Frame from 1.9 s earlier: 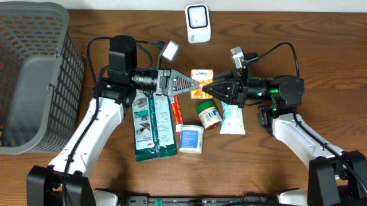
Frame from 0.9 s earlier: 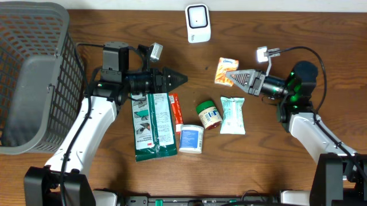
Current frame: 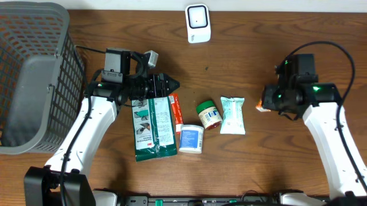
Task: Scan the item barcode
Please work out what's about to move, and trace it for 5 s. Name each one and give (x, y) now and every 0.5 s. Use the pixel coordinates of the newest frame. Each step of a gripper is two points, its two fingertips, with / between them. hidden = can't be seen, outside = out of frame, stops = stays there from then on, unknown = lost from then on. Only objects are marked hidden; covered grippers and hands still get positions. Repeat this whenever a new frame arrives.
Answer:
orange tissue pack: (265, 103) (260, 111) (259, 113) (259, 113) (259, 112) (259, 112) (256, 109) (252, 105) (248, 100) (229, 103) (222, 103)
robot's left gripper: (165, 86)/(178, 84) (160, 87)/(174, 84) (158, 87)/(172, 85) (148, 90)/(164, 89) (145, 89)/(162, 89) (145, 89)/(162, 89) (145, 89)/(162, 89) (145, 89)/(162, 89) (143, 89)/(160, 88) (133, 83)/(151, 81) (103, 85)/(121, 78)
robot's right gripper: (266, 100)/(269, 101) (255, 109)/(266, 110) (246, 110)/(272, 112) (249, 112)/(272, 113) (252, 105)/(275, 112) (260, 109)/(270, 113) (261, 110)/(261, 110) (255, 102)/(255, 102) (250, 98)/(250, 98) (222, 108)/(222, 108) (223, 98)/(223, 98)

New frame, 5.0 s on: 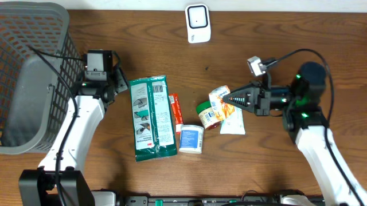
orange tissue pack: (222, 103) (223, 104) (224, 104) (224, 99) (222, 90) (245, 87) hidden (206, 4) (204, 13) (202, 17) hidden
robot's left gripper: (103, 85)/(121, 78) (96, 90)/(114, 82) (90, 94)/(109, 85) (82, 98)/(103, 88) stops
robot's right gripper: (223, 98)/(223, 98) (225, 101)/(225, 101) (225, 100)/(225, 100) (226, 97)/(226, 97) (224, 83)/(224, 83) (245, 92)/(245, 92) (271, 43)/(271, 43) outside (197, 10)/(197, 10) (203, 12)/(203, 11) (198, 11)/(198, 11)

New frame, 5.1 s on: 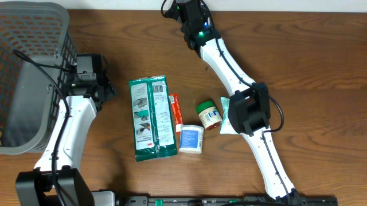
orange tissue pack: hidden hidden hidden (301, 66) (329, 102) (337, 113) stops
mint green wipes packet: (233, 116) (233, 116) (233, 116) (233, 116) (233, 116) (233, 116) (233, 116) (233, 116) (233, 117) (239, 118) (254, 116)
robot's right gripper: (198, 12)/(198, 11) (198, 11)/(198, 11) (223, 3)/(223, 3) (315, 61)/(316, 61) (330, 103)/(336, 106) (326, 98)/(349, 114) (322, 76)/(336, 95) (275, 73)/(287, 83) (232, 100)/(246, 102) (228, 112)/(233, 112) (256, 109)/(259, 111)

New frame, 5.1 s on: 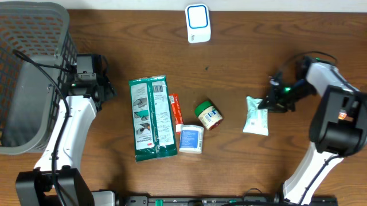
mint green wipes packet: (256, 116) (257, 116) (253, 116) (249, 117) (252, 100) (250, 94) (250, 84) (233, 64) (226, 33) (218, 9) (208, 3)
robot's right gripper: (260, 108)/(264, 111) (264, 103)/(274, 114) (253, 107)/(259, 113) (254, 113)/(254, 113) (257, 94)/(257, 94) (256, 86)/(256, 86) (252, 79)/(252, 79) (239, 50)/(239, 50) (220, 33)/(220, 33) outside outside

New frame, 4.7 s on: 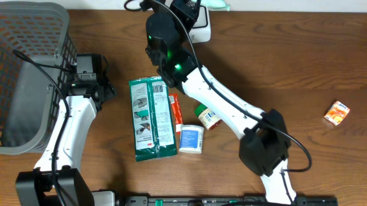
mint green wipes packet: (209, 3) (208, 3) (208, 3) (201, 3) (195, 3) (192, 8) (189, 16) (188, 21) (185, 17) (187, 13) (189, 16)
robot's right gripper: outside outside (197, 1)/(197, 0) outside (194, 1)/(194, 1) (186, 2)/(186, 2) (186, 16)/(186, 16) (182, 22)/(182, 22) (182, 14)/(182, 14) (185, 11)/(185, 11) (186, 18)/(186, 18)

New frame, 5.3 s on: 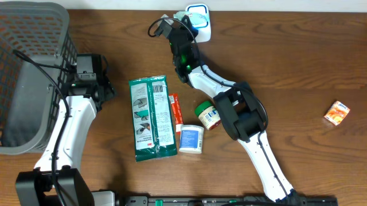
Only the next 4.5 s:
mint green wipes packet: (191, 18) (198, 4) hidden hidden hidden (315, 103) (311, 99) (306, 96) (304, 93) (303, 93)
robot's right gripper: (187, 17)/(187, 17) outside (239, 6)/(239, 6) (294, 64)/(294, 64) (293, 91)/(305, 91) (291, 92)/(320, 93) (291, 98)/(321, 99) (305, 86)/(324, 87) (285, 84)/(314, 88) (289, 71)/(294, 72)

